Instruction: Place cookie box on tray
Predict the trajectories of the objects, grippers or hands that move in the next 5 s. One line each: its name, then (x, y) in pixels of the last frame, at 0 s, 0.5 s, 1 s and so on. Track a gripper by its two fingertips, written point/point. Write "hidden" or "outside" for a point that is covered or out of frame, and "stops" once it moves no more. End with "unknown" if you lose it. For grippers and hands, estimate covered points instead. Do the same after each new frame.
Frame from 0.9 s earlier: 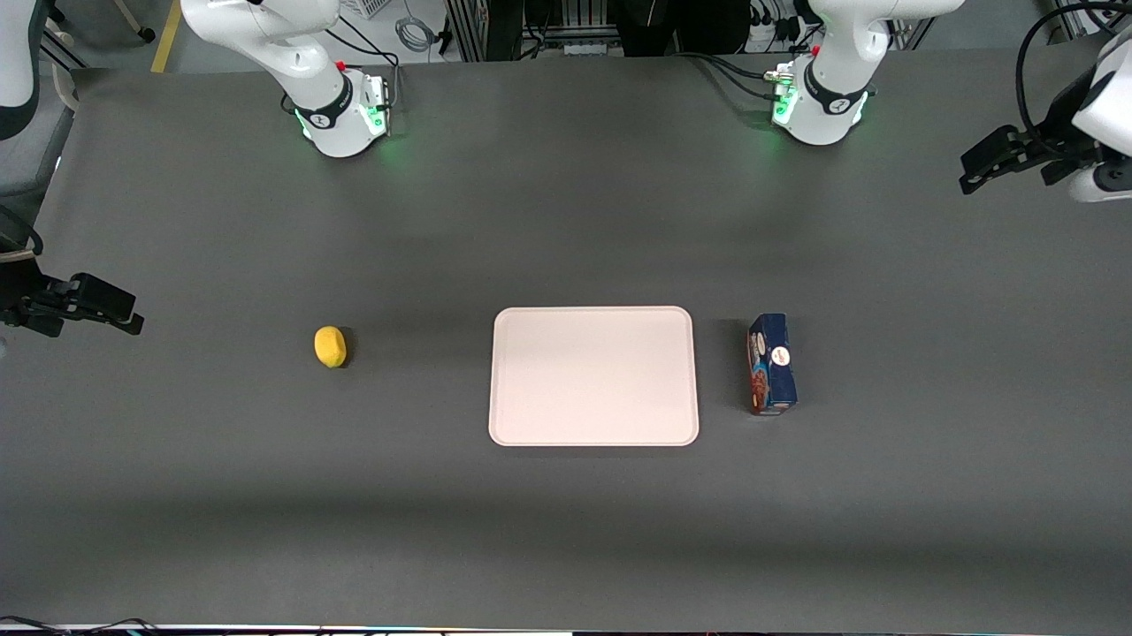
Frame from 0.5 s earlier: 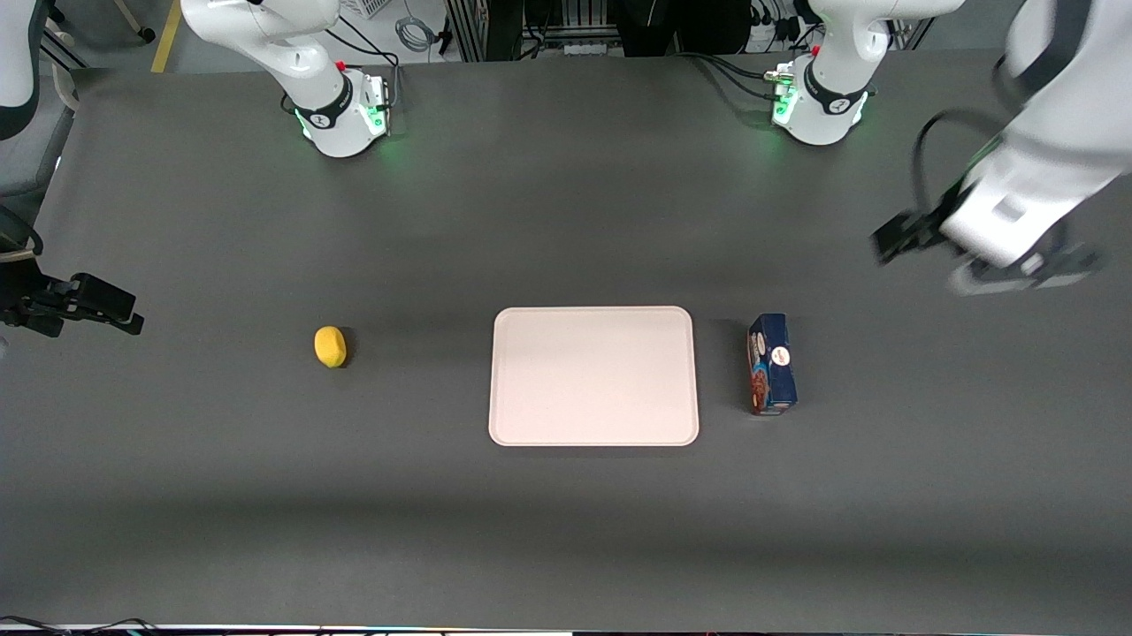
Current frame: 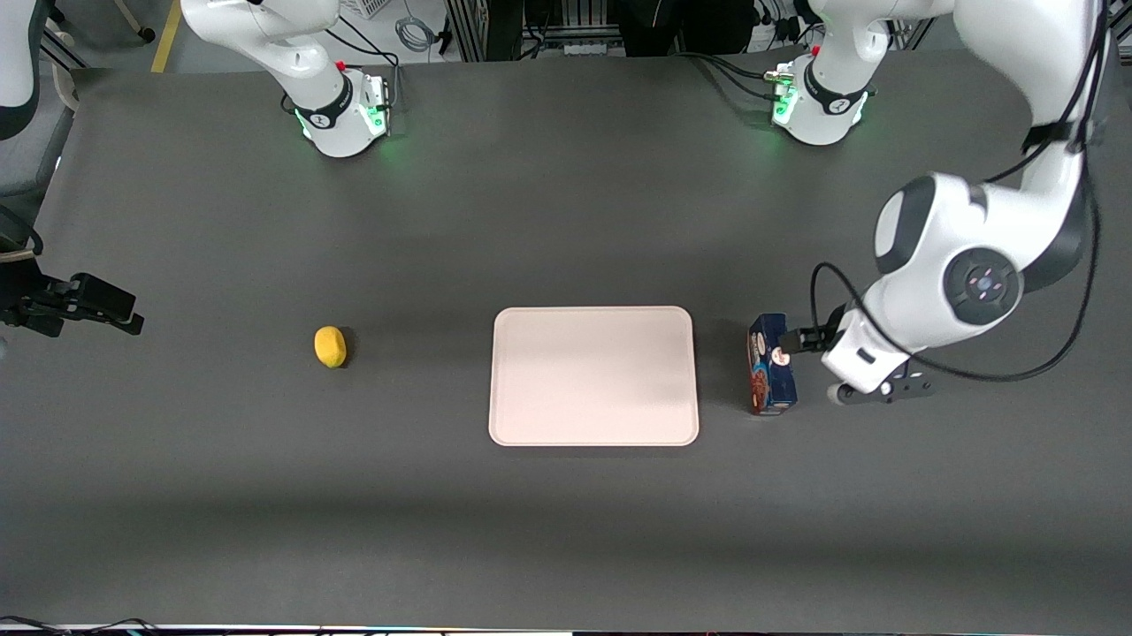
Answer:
blue cookie box: (771, 364) (771, 364) (771, 364) (771, 368) (743, 372) (696, 367) (672, 362) stops
right gripper: (842, 394)/(891, 387) (793, 398)/(838, 391) (775, 387)/(808, 383) (765, 384)/(791, 382) (738, 388)/(765, 384) (688, 382)/(715, 379) (675, 383)/(709, 378) (749, 397)/(794, 388) (888, 368)/(943, 356) (1024, 290)/(1083, 282) (1069, 223)/(1125, 218)

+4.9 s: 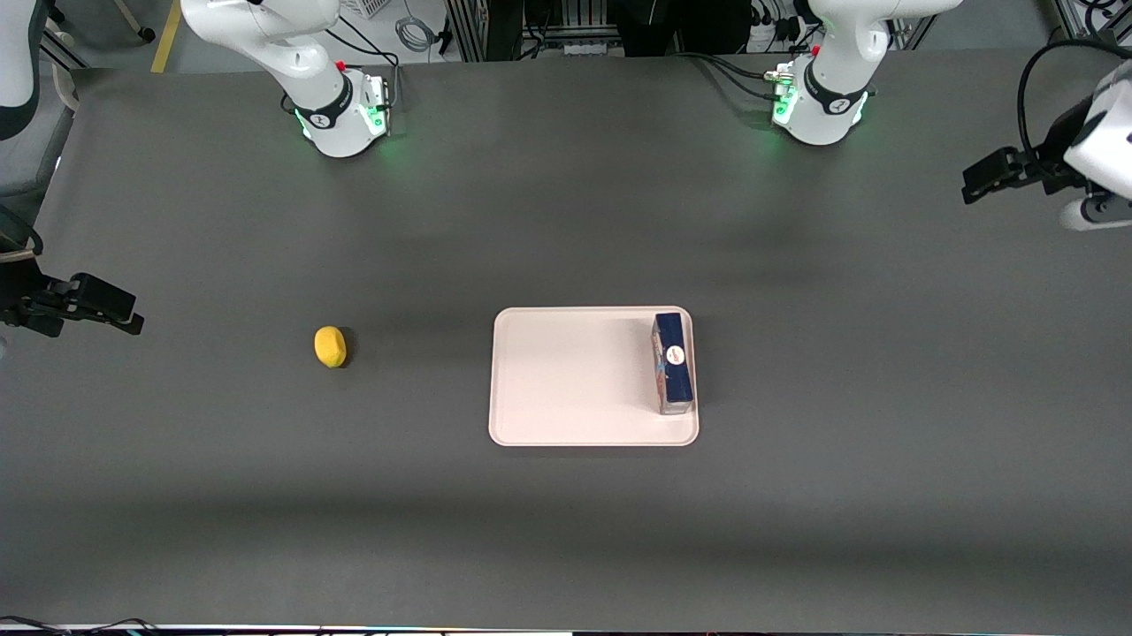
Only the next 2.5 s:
right gripper: (1068, 226)/(1125, 221) (1070, 212)/(1125, 207) outside outside (1069, 201)/(1125, 199) (1070, 205)/(1125, 203)

